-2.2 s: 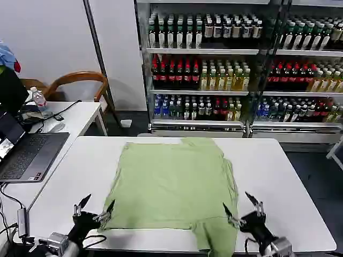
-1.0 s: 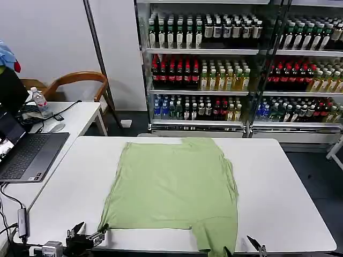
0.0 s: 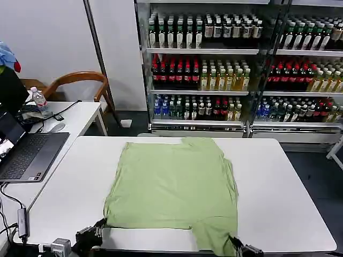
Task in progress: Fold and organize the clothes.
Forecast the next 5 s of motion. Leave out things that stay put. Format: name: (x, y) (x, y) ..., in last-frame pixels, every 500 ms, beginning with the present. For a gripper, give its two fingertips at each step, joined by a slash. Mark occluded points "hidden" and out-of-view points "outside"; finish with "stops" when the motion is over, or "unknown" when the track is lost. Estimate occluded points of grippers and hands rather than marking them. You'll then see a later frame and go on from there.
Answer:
light green shirt: (175, 187) (175, 180) (175, 173) (174, 170) (174, 169) (174, 169) (174, 169) (174, 169) (174, 170) (175, 172) (176, 185)
robot's left gripper: (106, 216)/(107, 216) (107, 194)/(108, 194) (114, 177)/(115, 177) (115, 169)/(116, 169) (107, 169)/(122, 167) (102, 167)/(118, 166) (106, 180)/(123, 181) (113, 189)/(114, 189) (114, 192)/(115, 192) (113, 196)/(114, 196) (107, 207)/(108, 207)
robot's right gripper: (231, 227)/(231, 227) (230, 196)/(230, 196) (225, 175)/(225, 175) (222, 165)/(222, 165) (215, 165)/(230, 160) (221, 167)/(237, 163) (224, 187)/(240, 183) (231, 193)/(231, 193) (229, 193)/(229, 193) (233, 199)/(233, 199) (240, 215)/(240, 215)

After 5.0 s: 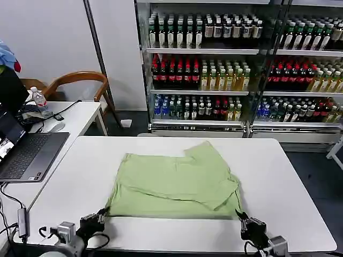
light green shirt: (176, 185) (177, 193) (177, 196) stops
robot's left gripper: (107, 207)/(108, 207) (96, 218)/(115, 222) (94, 204)/(114, 208) (104, 180)/(122, 184) (110, 166)/(126, 168) (116, 162)/(131, 164) (114, 159)/(129, 161) (122, 160)/(123, 161) (124, 163)/(125, 163) (127, 160)/(127, 160) (124, 164)/(125, 164)
robot's right gripper: (240, 215)/(240, 215) (234, 228)/(254, 221) (236, 209)/(256, 202) (225, 176)/(242, 172) (210, 154)/(226, 152) (204, 147)/(218, 146) (201, 150)/(216, 148) (208, 150)/(208, 150) (207, 150)/(207, 150) (208, 148)/(208, 148) (213, 153)/(213, 153)

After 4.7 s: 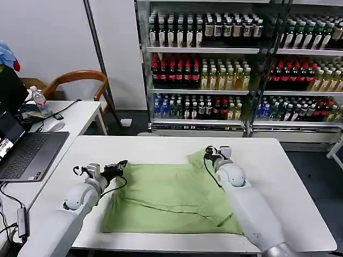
light green shirt: (177, 197) (177, 199) (177, 202) (177, 205) (176, 206) (176, 208) (176, 208) (176, 208) (176, 208) (177, 208) (171, 206)
robot's left gripper: (126, 160)/(127, 160) (122, 167)/(123, 167) (118, 174)/(119, 174) (119, 179)/(120, 179) (117, 180)/(118, 180) (116, 183)/(117, 184) (107, 188)/(123, 192) (106, 190)/(124, 191) (116, 197)/(118, 197) (123, 201)/(124, 201) (118, 194)/(119, 194)
robot's right gripper: (209, 149)/(209, 149) (217, 159)/(217, 159) (224, 171)/(224, 171) (228, 178)/(228, 178) (231, 187)/(231, 187) (232, 196)/(232, 196) (228, 202)/(247, 199) (236, 197)/(257, 193) (244, 197)/(266, 194) (247, 198)/(269, 195) (247, 198)/(269, 194)

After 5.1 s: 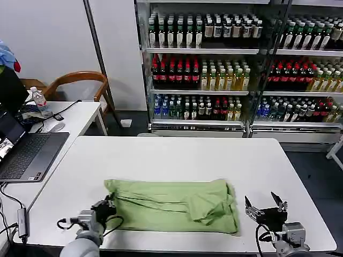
light green shirt: (169, 206) (126, 202) (137, 201) (153, 201) (158, 201) (159, 202) (160, 202) (160, 202) (158, 202) (153, 201) (136, 199)
robot's left gripper: (113, 192)/(114, 192) (70, 186)/(71, 186) (95, 178)/(96, 178) (145, 180)/(146, 180) (169, 183)/(170, 183) (171, 180)/(188, 183) (146, 169)/(164, 171) (122, 193)/(140, 194) (132, 199)/(132, 199) (135, 201)/(136, 201) (116, 194)/(117, 194)
robot's right gripper: (247, 197)/(269, 193) (244, 193)/(265, 189) (255, 191)/(278, 187) (268, 193)/(292, 190) (271, 195)/(295, 191) (269, 194)/(294, 191) (262, 190)/(286, 186) (258, 186)/(282, 183) (258, 185)/(281, 181) (256, 186)/(279, 182) (254, 185)/(277, 181)

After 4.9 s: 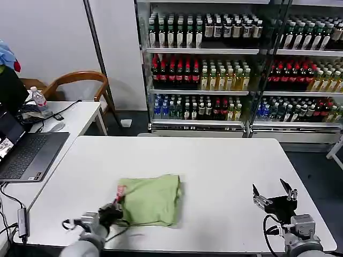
light green shirt: (148, 200) (86, 194) (67, 191) (84, 195) (107, 198) (138, 197) (165, 198) (169, 199) stops
robot's left gripper: (125, 197)/(126, 197) (65, 183)/(66, 183) (47, 171)/(48, 171) (44, 167)/(46, 168) (123, 192)/(124, 193) (158, 179)/(171, 182) (178, 171)/(196, 173) (163, 156)/(182, 158) (98, 155)/(119, 159) (85, 156)/(107, 161) (87, 154)/(108, 160)
robot's right gripper: (255, 185)/(278, 181) (248, 181)/(270, 176) (247, 180)/(269, 175) (247, 181)/(269, 176) (252, 184)/(275, 179) (257, 182)/(280, 177) (259, 179)/(282, 174) (252, 174)/(274, 169) (233, 167)/(253, 163) (230, 166)/(250, 162) (232, 165)/(250, 160)

